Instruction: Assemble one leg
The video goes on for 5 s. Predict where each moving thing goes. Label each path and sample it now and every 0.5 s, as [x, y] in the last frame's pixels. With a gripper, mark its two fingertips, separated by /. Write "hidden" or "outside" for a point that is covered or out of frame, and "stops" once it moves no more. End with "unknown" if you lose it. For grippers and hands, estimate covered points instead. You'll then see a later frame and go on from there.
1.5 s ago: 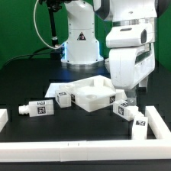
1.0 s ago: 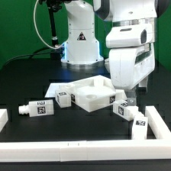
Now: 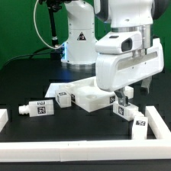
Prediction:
white table leg: [127, 110] [130, 104] [133, 98] [137, 91] [141, 83] [143, 80] [140, 80] [141, 86] [141, 87] stops
gripper: [126, 103]/[142, 95] [118, 115]/[135, 107] [123, 113]/[131, 109] [132, 87]/[141, 85] [138, 82]/[147, 79] [140, 82]/[148, 80] [139, 80]/[146, 78] [138, 88]/[145, 85] [135, 87]/[147, 84] [135, 70]/[156, 66] [135, 73]/[157, 69]

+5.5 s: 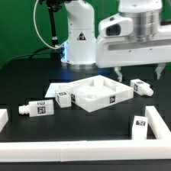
white table leg: [140, 129] [140, 129] [140, 129] [140, 129] [140, 129] [140, 129] [139, 129] [137, 129] [133, 125] [138, 111] [143, 97]
gripper: [124, 82]/[151, 79] [125, 82]/[152, 80] [118, 101]/[148, 102] [119, 102]/[149, 103] [122, 116]/[153, 117] [116, 123]/[148, 124] [117, 130]/[148, 132] [119, 132]/[144, 133] [123, 126]/[136, 127] [128, 98]/[142, 98] [141, 88]/[153, 89]

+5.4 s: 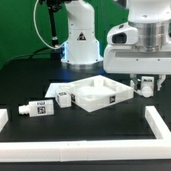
white table leg: [147, 87] [156, 91] [156, 97] [154, 99] stops
gripper: [141, 89]/[154, 89] [152, 93]/[163, 94] [150, 100]/[161, 100] [148, 101]/[163, 102] [126, 83]/[152, 82] [120, 83]/[146, 81] [84, 87]/[107, 82] [79, 90]/[102, 86] [60, 98]/[80, 92] [65, 103]/[84, 96] [65, 106]/[85, 100]

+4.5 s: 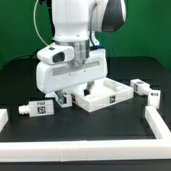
white table leg: [63, 98] [63, 98] [61, 98] [59, 99] [59, 99] [59, 99] [59, 99] [59, 99] hidden hidden hidden
white square tabletop: [96, 93] [96, 93] [95, 93] [95, 94] [104, 91] [106, 92] [104, 100] [104, 102] [116, 121] [118, 125] [119, 128]
gripper: [65, 103]/[84, 96] [65, 106]/[85, 100] [72, 104]/[78, 101] [74, 102]/[76, 102] [79, 97]/[81, 97] [77, 98]/[79, 98] [69, 106]/[71, 106] [69, 107]/[72, 107] [78, 128]/[81, 128] [79, 129]/[81, 129] [80, 135]/[82, 135]

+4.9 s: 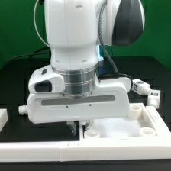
white table leg: [38, 108] [38, 108] [38, 108] [38, 108] [38, 108] [38, 108] [38, 108] [38, 108] [38, 108] [35, 109] [34, 109]
gripper: [80, 135]/[82, 135] [77, 135]/[85, 135] [67, 114]/[95, 112] [67, 113]/[96, 108] [62, 93]/[86, 87] [64, 95]/[86, 87] [68, 94]/[88, 86] [60, 95]/[79, 86] [61, 95]/[78, 87] [55, 100]/[73, 92] [56, 101]/[74, 93]

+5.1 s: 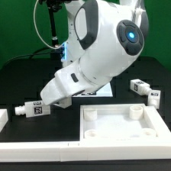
white table leg: [59, 99] [60, 99] [78, 85] [97, 72] [107, 73] [114, 72] [123, 76] [134, 85] [145, 95] [149, 101] [151, 107]
gripper: [56, 101]/[74, 93] [59, 101]/[73, 95] [64, 98]/[71, 95] [100, 72]/[110, 71] [104, 74]/[114, 73] [117, 62]/[130, 60] [113, 64]/[126, 63] [130, 67]/[145, 67] [137, 81]/[151, 80] [142, 85]/[156, 83] [144, 92]/[159, 91]

